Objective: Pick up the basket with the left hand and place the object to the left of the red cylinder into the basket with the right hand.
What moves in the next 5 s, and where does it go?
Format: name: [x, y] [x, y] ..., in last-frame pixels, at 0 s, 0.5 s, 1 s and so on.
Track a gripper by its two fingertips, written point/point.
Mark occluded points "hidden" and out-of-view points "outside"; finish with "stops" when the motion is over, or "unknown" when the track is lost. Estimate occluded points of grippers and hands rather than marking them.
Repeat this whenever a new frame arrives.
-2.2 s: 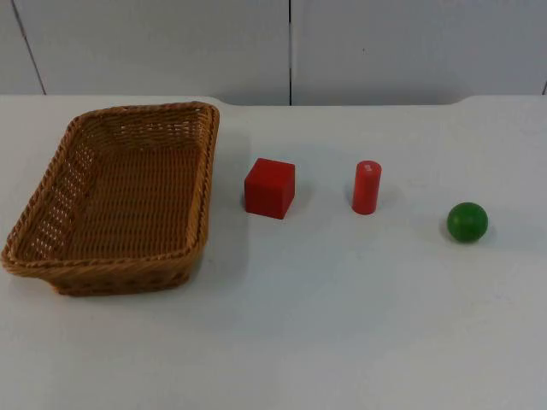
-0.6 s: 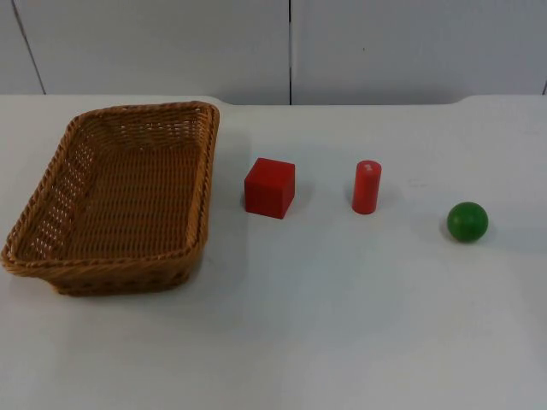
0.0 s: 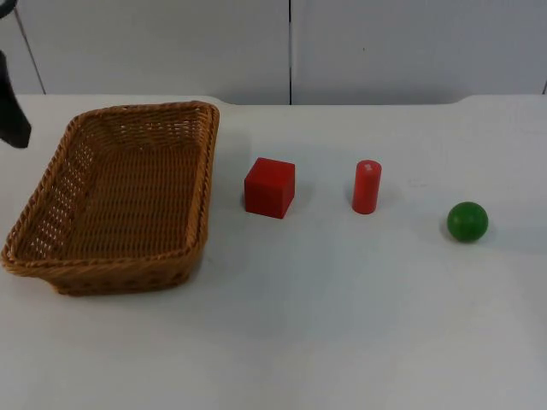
brown wicker basket: [120, 198] [120, 198] [124, 198] [117, 196] [71, 205] [72, 269] [70, 250] [62, 241] [60, 244] stops
robot's left gripper: outside/[7, 139] [1, 157]/[74, 151] [35, 222]/[98, 212] [61, 223]/[69, 221] outside outside outside outside outside outside outside
robot's right gripper: outside outside outside outside outside outside outside outside [354, 123]/[398, 88] [276, 171]/[302, 131] [264, 206]/[282, 176]

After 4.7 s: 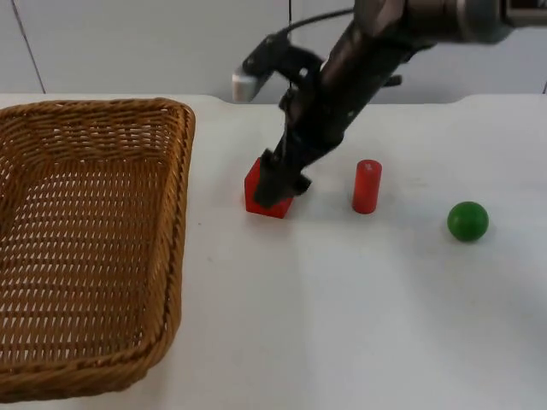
red cube: [270, 188] [270, 185] [346, 161] [422, 137] [470, 117] [373, 110] [154, 99] [119, 176] [128, 203] stops
robot's right gripper: [263, 197]/[288, 156] [265, 199]/[279, 178] [327, 83]/[354, 71] [425, 74]/[462, 62] [473, 128]/[511, 113] [348, 119]/[383, 98] [109, 94]/[152, 73] [105, 207]/[143, 182] [98, 89]/[171, 47] outside [494, 63]/outside

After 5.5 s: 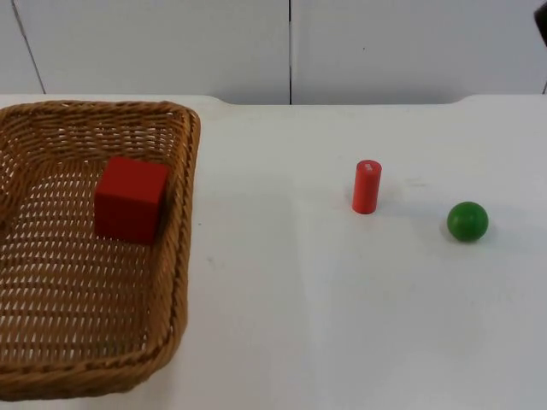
brown wicker basket: [65, 247] [178, 269] [221, 295] stops
red cube: [132, 201] [240, 230] [276, 260] stops
robot's left gripper: outside [93, 268]/[102, 264] [147, 338]/[158, 334] [101, 318]/[173, 294] outside/[74, 120] outside outside outside outside outside outside

